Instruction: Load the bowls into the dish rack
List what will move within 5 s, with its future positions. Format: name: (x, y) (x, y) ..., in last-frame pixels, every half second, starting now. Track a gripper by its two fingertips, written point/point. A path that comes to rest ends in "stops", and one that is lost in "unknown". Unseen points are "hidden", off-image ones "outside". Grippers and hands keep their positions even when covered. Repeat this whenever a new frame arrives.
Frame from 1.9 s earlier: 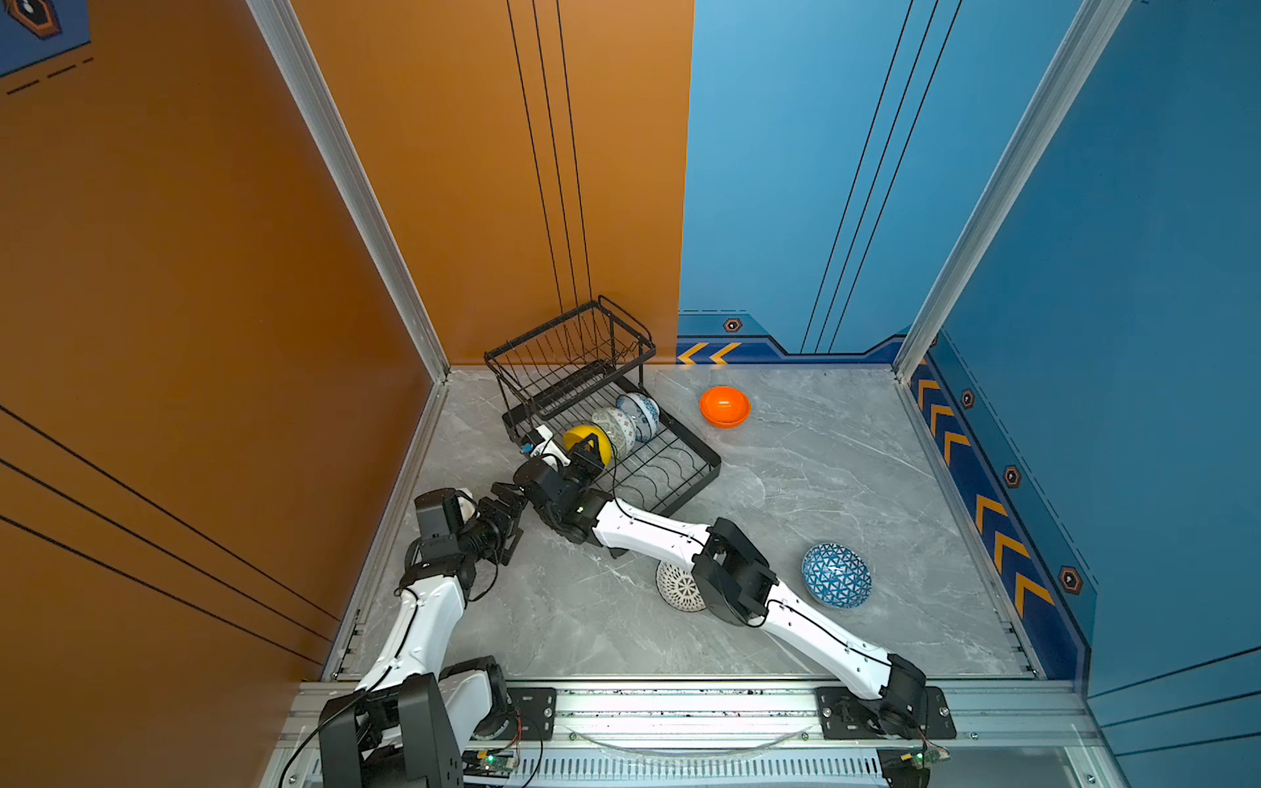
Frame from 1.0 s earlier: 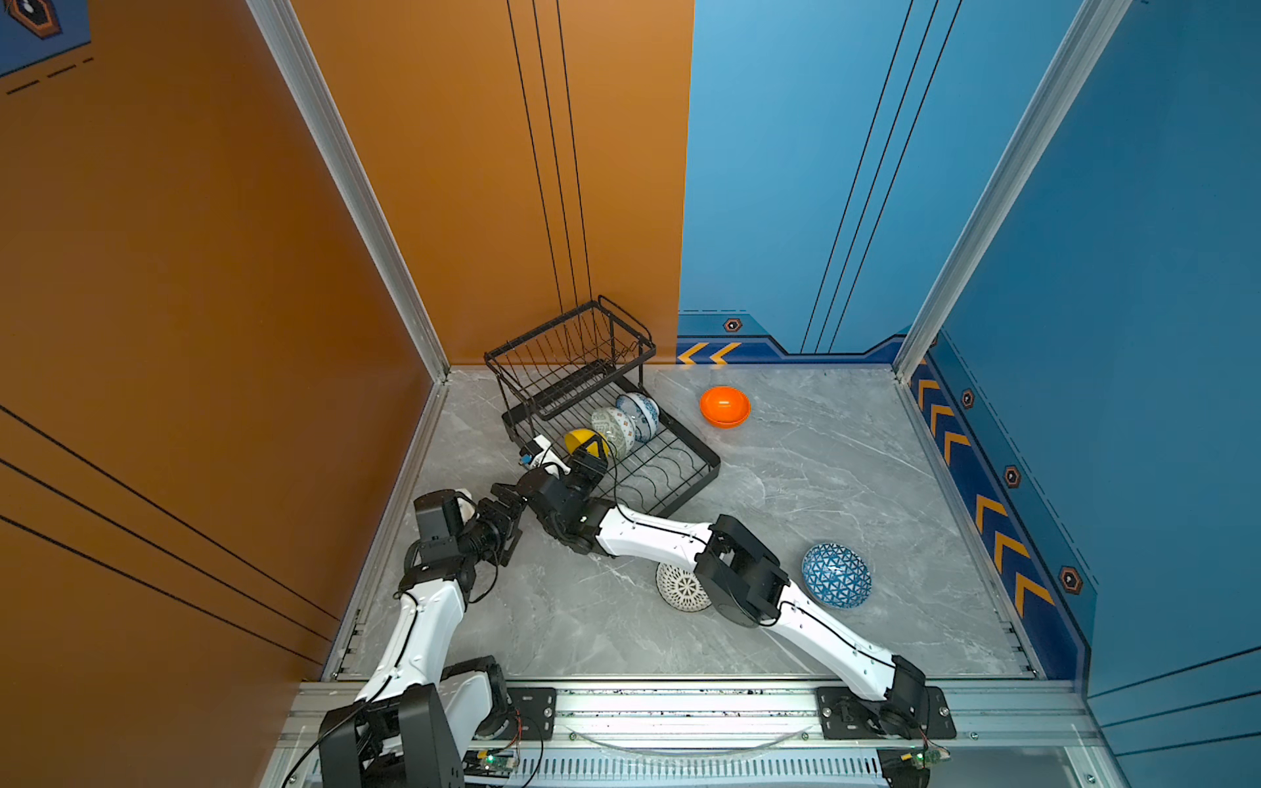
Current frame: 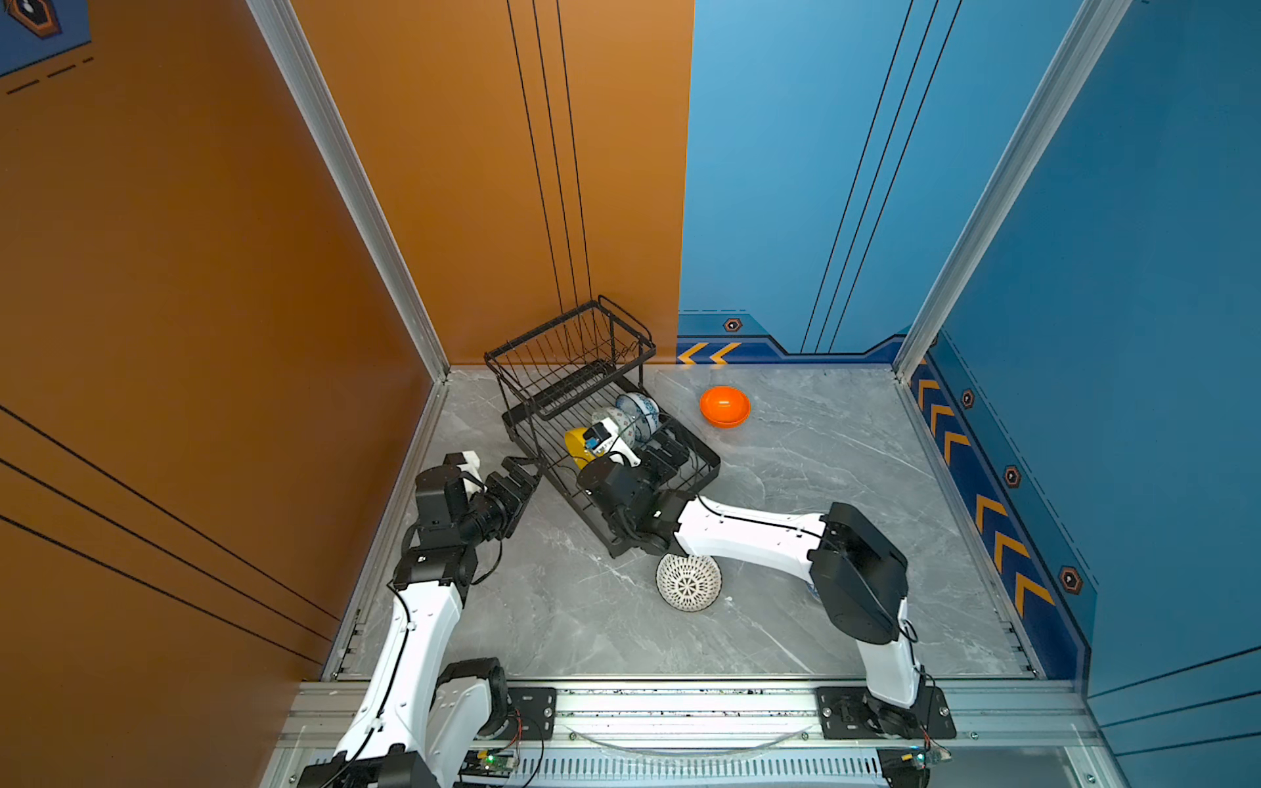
orange bowl: (725, 406) (725, 406) (725, 406) (725, 406) (725, 406) (727, 410) (740, 419) (755, 465) (759, 491) (749, 506) (747, 506)
robot's left gripper: (527, 497)/(546, 462) (587, 480)/(623, 459) (646, 455)/(690, 446) (658, 440)/(702, 431) (661, 444)/(704, 435) (661, 444)/(704, 436) (663, 445)/(706, 437) (668, 448)/(712, 441) (677, 453)/(721, 448) (677, 469)/(721, 465) (684, 479)/(724, 477)
robot's right gripper: (641, 448)/(673, 422) (746, 399)/(801, 388) (761, 392)/(804, 403) (738, 401)/(766, 411) (738, 413)/(752, 417) (746, 417)/(749, 418) (760, 422)/(763, 422) (782, 468)/(784, 468) (785, 493)/(787, 493) (774, 510)/(776, 511) (759, 508)/(787, 513)

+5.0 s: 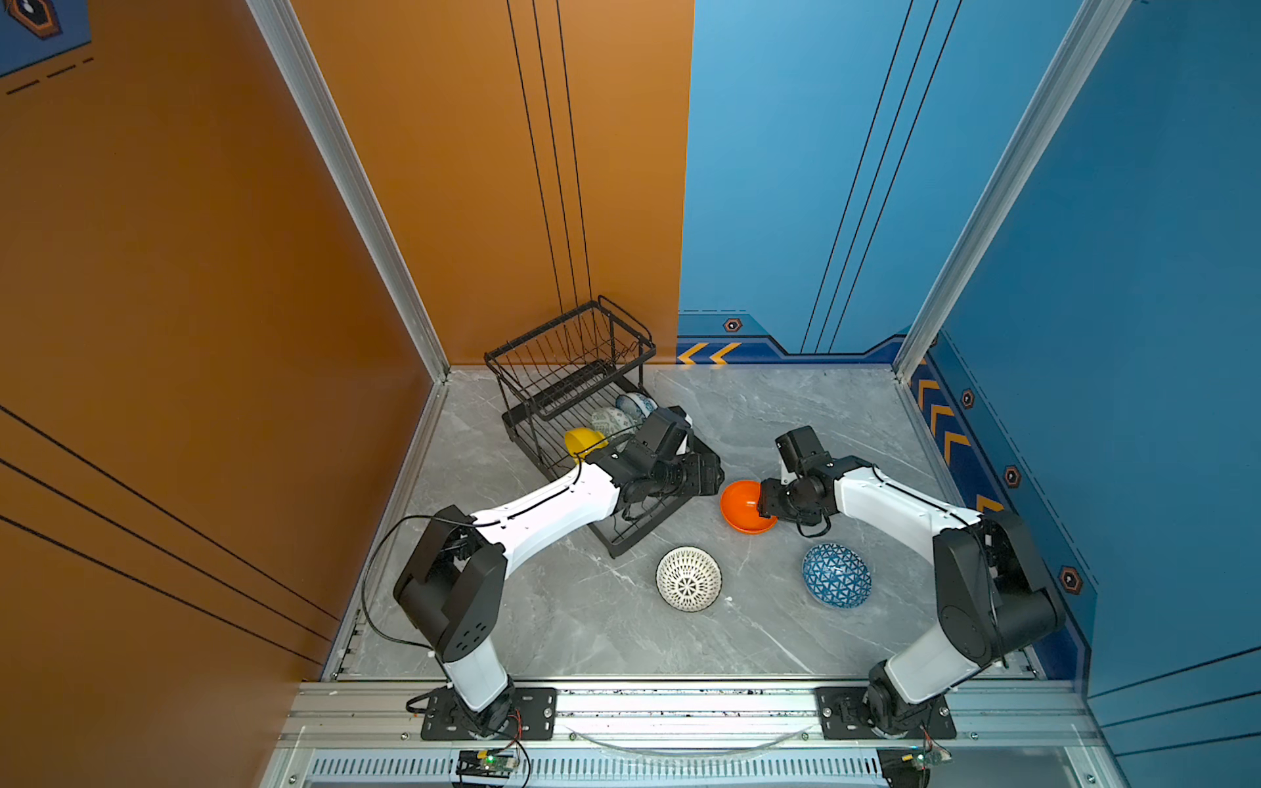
orange bowl: (747, 506) (749, 506) (750, 506) (752, 512) (749, 448) (755, 364) (759, 357) (761, 364) (761, 368) (757, 374) (745, 382)
robot's left gripper: (684, 479)/(724, 477) (707, 496)/(741, 499) (714, 508)/(739, 511) (724, 514)/(728, 515) (730, 465)/(732, 464) (748, 382)/(749, 380) (756, 375)/(756, 373) (759, 384)/(759, 382) (753, 386)/(755, 379) (744, 394)/(748, 382) (739, 399)/(740, 397)
robot's right gripper: (759, 508)/(787, 513) (785, 472)/(831, 487) (798, 474)/(844, 493) (794, 478)/(839, 497) (793, 451)/(836, 469) (762, 396)/(803, 405) (770, 378)/(793, 383) (780, 375)/(791, 377) (789, 374)/(796, 375) (793, 375)/(794, 375) (771, 383)/(779, 383)

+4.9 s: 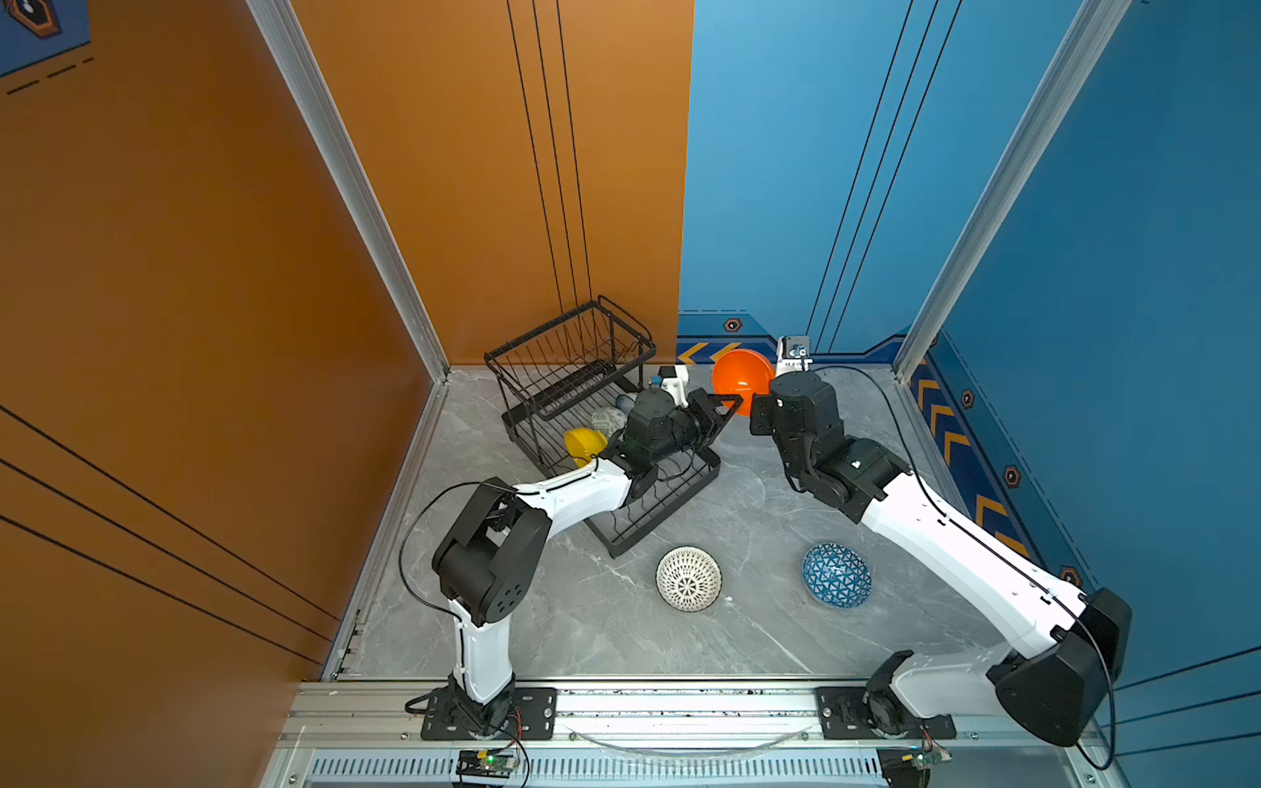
orange bowl: (745, 382) (745, 380) (741, 380) (739, 384) (737, 384) (735, 383) (733, 384) (736, 387) (749, 383) (711, 396) (687, 425)
robot's left gripper: (738, 399)/(740, 397) (741, 398)/(742, 395) (740, 399)/(741, 396) (737, 402)/(738, 399) (734, 403)/(735, 401) (734, 404)/(735, 402) (733, 402)/(734, 400) (735, 407)/(739, 398) (720, 416)/(736, 384) (644, 432)/(661, 400) (553, 470)/(567, 435)
robot's right gripper: (775, 383)/(777, 383) (771, 381)/(787, 383) (767, 380)/(783, 383) (767, 389)/(787, 392) (748, 389)/(774, 392) (756, 398)/(770, 399) (759, 391)/(765, 392) (769, 395)/(771, 396) (783, 388)/(785, 388) (750, 388)/(753, 388) (709, 421)/(711, 421)

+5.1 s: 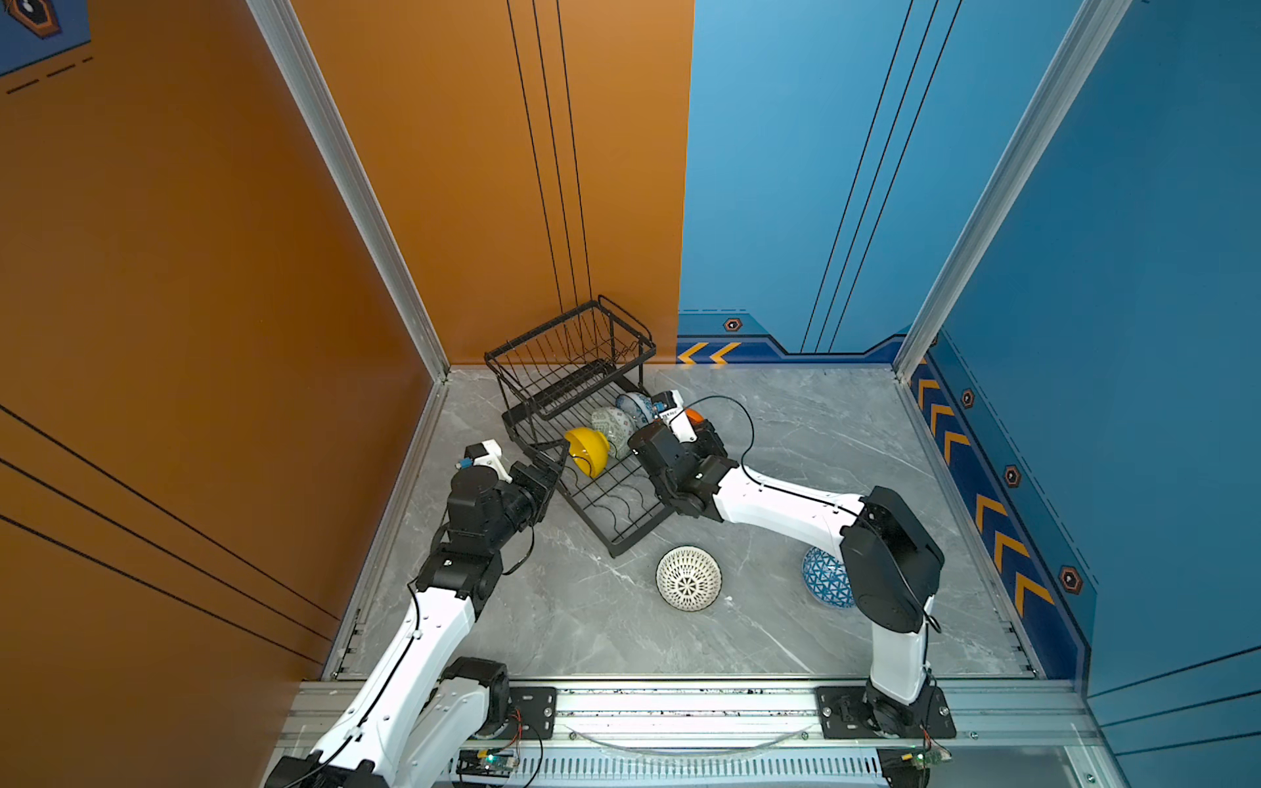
orange bowl: (684, 429) (676, 437) (680, 437) (676, 441) (672, 439) (669, 434) (664, 430) (669, 430) (666, 424) (657, 426) (662, 410)
robot's left gripper: (553, 478)/(567, 443) (557, 492)/(566, 455) (560, 493)/(569, 457) (566, 493)/(575, 457) (571, 496)/(580, 461) (574, 496)/(584, 461) (577, 495)/(587, 460) (578, 495)/(588, 459) (584, 492)/(595, 457) (577, 483)/(587, 449) (549, 465)/(551, 430)
robot's right gripper: (706, 424)/(707, 423) (694, 432)/(695, 431) (698, 431)/(700, 430) (693, 434)/(694, 433) (681, 432)/(682, 432) (680, 429)/(681, 428) (671, 419)/(672, 418) (679, 418)/(679, 417) (674, 414)/(675, 413) (663, 418)/(664, 416) (666, 391)/(667, 390)

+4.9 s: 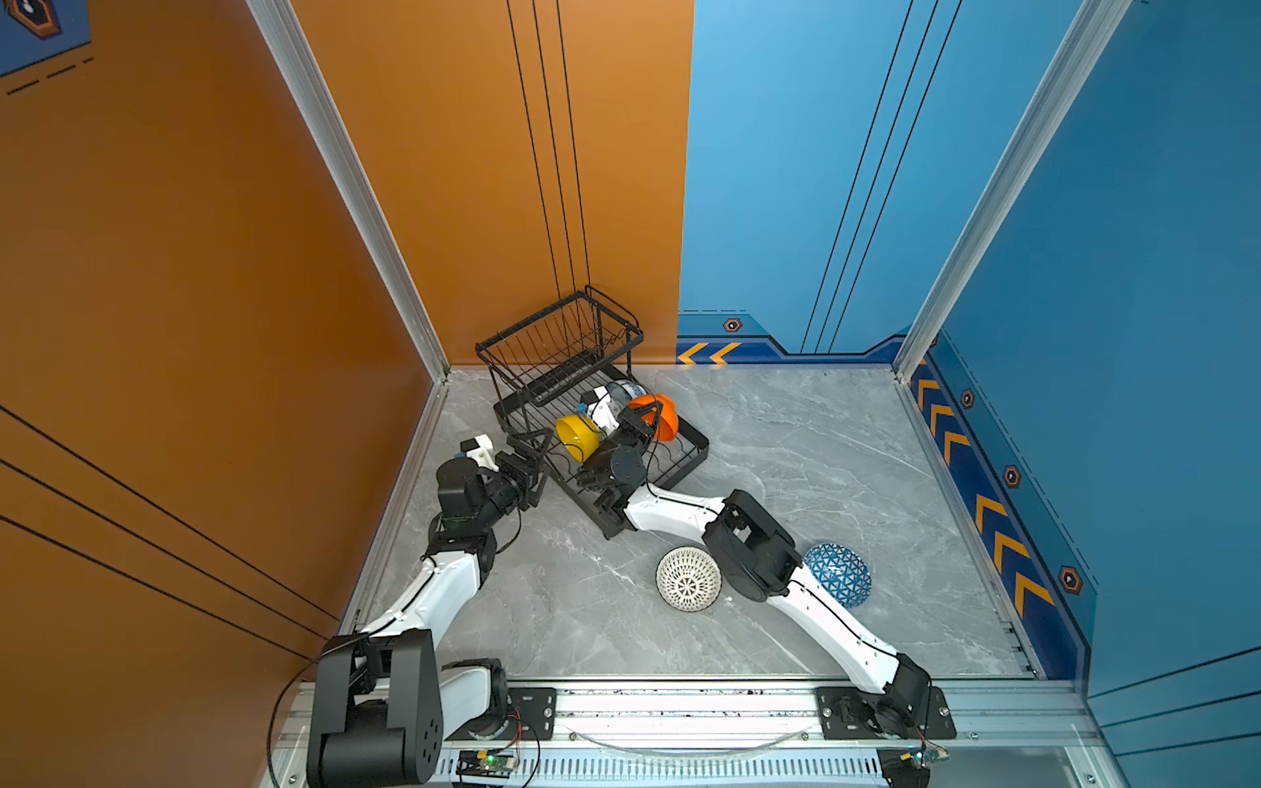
orange bowl: (652, 418) (703, 380) (774, 327) hidden (701, 408) hidden (672, 424) (666, 425) (666, 427) (668, 429) (676, 427)
robot's left gripper: (549, 466)/(552, 431) (553, 462)/(555, 428) (570, 446)/(577, 414) (591, 440)/(604, 410) (581, 443)/(597, 413) (560, 481)/(573, 448) stops
robot's right gripper: (660, 404)/(661, 402) (701, 365)/(702, 363) (809, 309)/(812, 308) (853, 236)/(858, 236) (746, 364)/(748, 362) (693, 418)/(694, 416) (681, 404)/(682, 403) (667, 404)/(668, 403) (668, 406)/(668, 405) (669, 408)/(669, 407) (677, 403)/(677, 401)

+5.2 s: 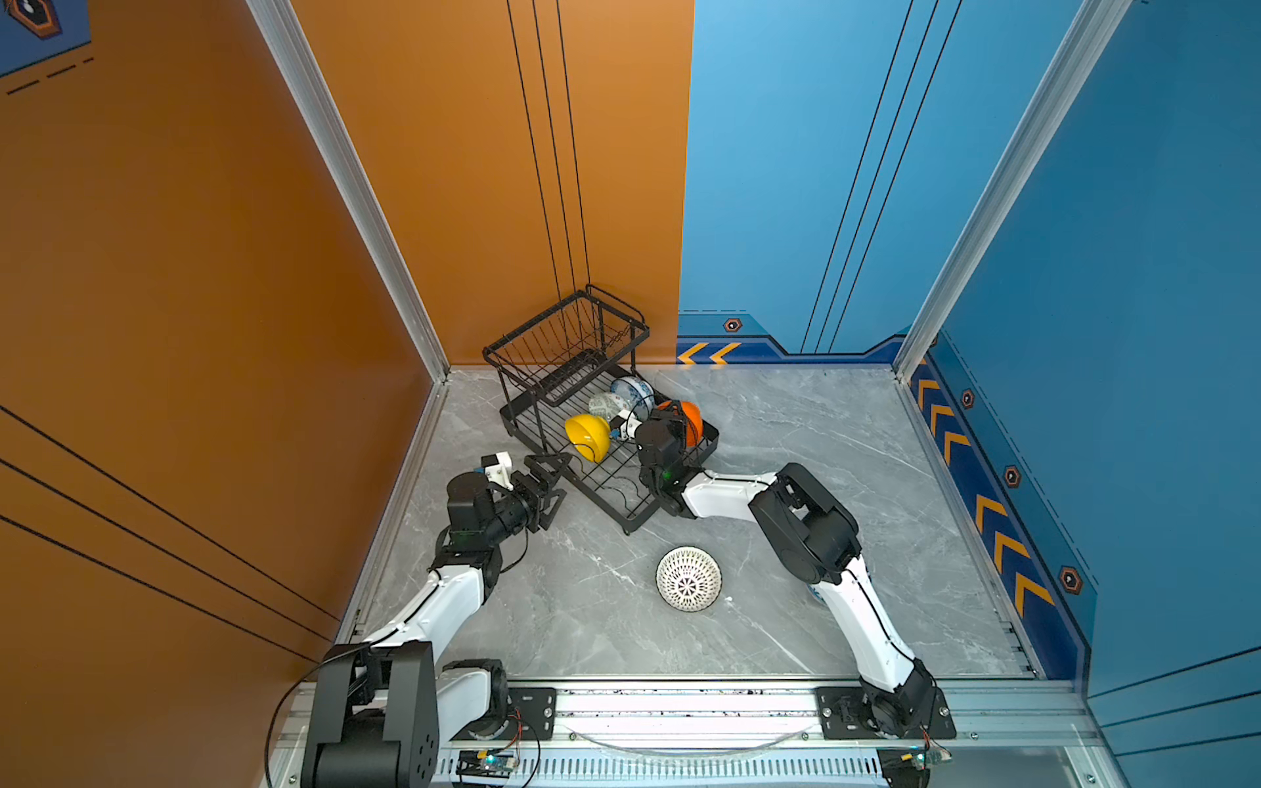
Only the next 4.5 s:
robot's left gripper: (564, 490)/(569, 456) (594, 499)/(604, 466) (616, 505)/(629, 474) (625, 501)/(637, 470) (624, 500)/(634, 469) (617, 499)/(627, 468) (608, 500)/(622, 470) (586, 500)/(605, 470) (542, 449)/(568, 421) (521, 381)/(547, 349)
robot's right gripper: (677, 402)/(677, 401) (678, 401)/(678, 400) (685, 397)/(685, 396) (686, 396)/(686, 394) (685, 398)/(685, 397) (683, 405)/(684, 400) (684, 399)/(689, 385) (693, 381)/(710, 358) (716, 337)/(764, 321) (687, 325)/(732, 326)

